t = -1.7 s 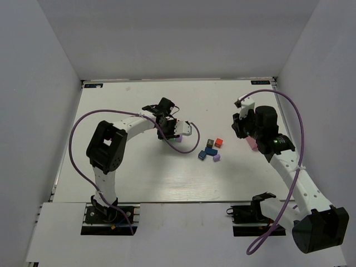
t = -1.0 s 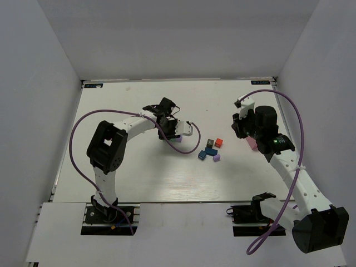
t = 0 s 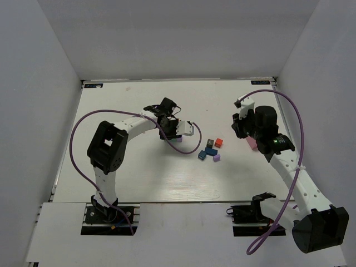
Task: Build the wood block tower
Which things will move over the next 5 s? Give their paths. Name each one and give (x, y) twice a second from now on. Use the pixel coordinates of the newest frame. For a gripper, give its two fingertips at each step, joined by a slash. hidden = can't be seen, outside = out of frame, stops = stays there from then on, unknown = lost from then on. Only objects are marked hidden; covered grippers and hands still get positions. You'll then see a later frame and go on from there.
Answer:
robot's left gripper: (171, 134)/(170, 139) (170, 134)/(169, 139) (170, 134)/(169, 139) (167, 131)/(167, 146) (166, 111)/(171, 129) (153, 127)/(167, 140) (146, 127)/(161, 139) stops
robot's right gripper: (232, 125)/(236, 124) (232, 125)/(236, 124) (232, 125)/(236, 124) (232, 125)/(236, 124) (229, 127)/(237, 123) (216, 141)/(220, 134) (211, 142)/(215, 135) (209, 144)/(213, 135) (208, 145)/(212, 135) (209, 145)/(212, 139) (206, 146)/(208, 141)

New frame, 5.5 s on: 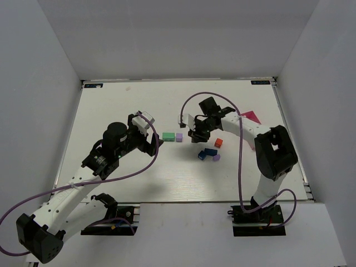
robot's left gripper: (148, 128)/(163, 140) (149, 128)/(163, 140) (149, 128)/(163, 141) (149, 128)/(163, 141) (149, 128)/(163, 141) (149, 128)/(163, 141) (157, 129)/(169, 138) (160, 131)/(168, 137) (156, 131)/(166, 139) stops
robot's right gripper: (195, 141)/(195, 136) (190, 141)/(190, 135) (187, 141)/(187, 135) (187, 140)/(187, 135) (188, 146)/(187, 131) (197, 139)/(199, 123) (215, 136)/(217, 132) (217, 142)/(222, 135) (218, 146)/(223, 138) (217, 144)/(221, 137) (217, 144)/(219, 140)

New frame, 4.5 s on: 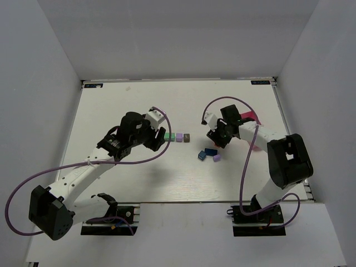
red cube: (219, 143) (218, 143) (202, 132) (185, 129) (177, 133) stops
robot's left gripper: (155, 132)/(165, 141) (155, 133)/(165, 141) (156, 131)/(165, 139) (154, 129)/(164, 137) (147, 126)/(158, 134) stops
robot's right gripper: (217, 144)/(221, 137) (217, 144)/(219, 140) (201, 133)/(202, 127) (184, 130)/(184, 124) (177, 135)/(177, 130) (175, 135)/(175, 130) (175, 135)/(175, 130) (175, 137)/(176, 131) stops

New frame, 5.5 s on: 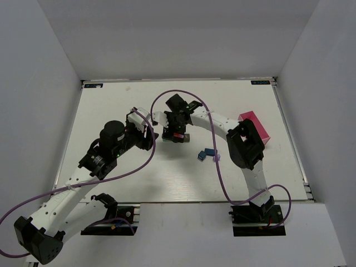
blue cube: (202, 155) (202, 155) (202, 155) (202, 155) (202, 155) (202, 155) (202, 155) (201, 155) (196, 142) (189, 135) (186, 133)
robot's left gripper: (147, 126)/(158, 134) (145, 125)/(158, 135) (155, 129)/(165, 137) stops
robot's right gripper: (175, 142)/(176, 127) (184, 135)/(186, 118) (209, 141)/(212, 136) (208, 151)/(211, 145) (201, 155)/(205, 146) (200, 156)/(204, 147) (200, 157)/(204, 150) (200, 157)/(203, 152) (194, 143)/(196, 137) (189, 138)/(189, 132) (186, 135)/(186, 130)

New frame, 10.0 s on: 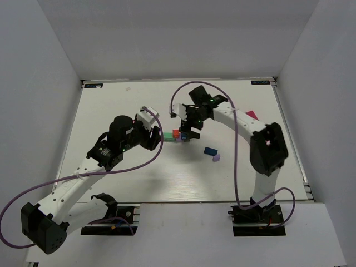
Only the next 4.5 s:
robot's left gripper: (153, 129)/(163, 137) (163, 135)/(168, 140) (191, 141)/(197, 149) (200, 142)/(203, 152) (206, 147)/(206, 156) (212, 146)/(212, 155) (212, 151)/(211, 156) (206, 150)/(206, 156) (194, 138)/(195, 144) (180, 127)/(182, 133)
robot's right gripper: (188, 137)/(190, 122) (213, 143)/(217, 135) (228, 134)/(232, 130) (238, 126)/(245, 121) (237, 128)/(245, 123) (236, 128)/(244, 123) (236, 128)/(243, 123) (238, 128)/(246, 124) (240, 127)/(246, 124) (234, 131)/(239, 127)

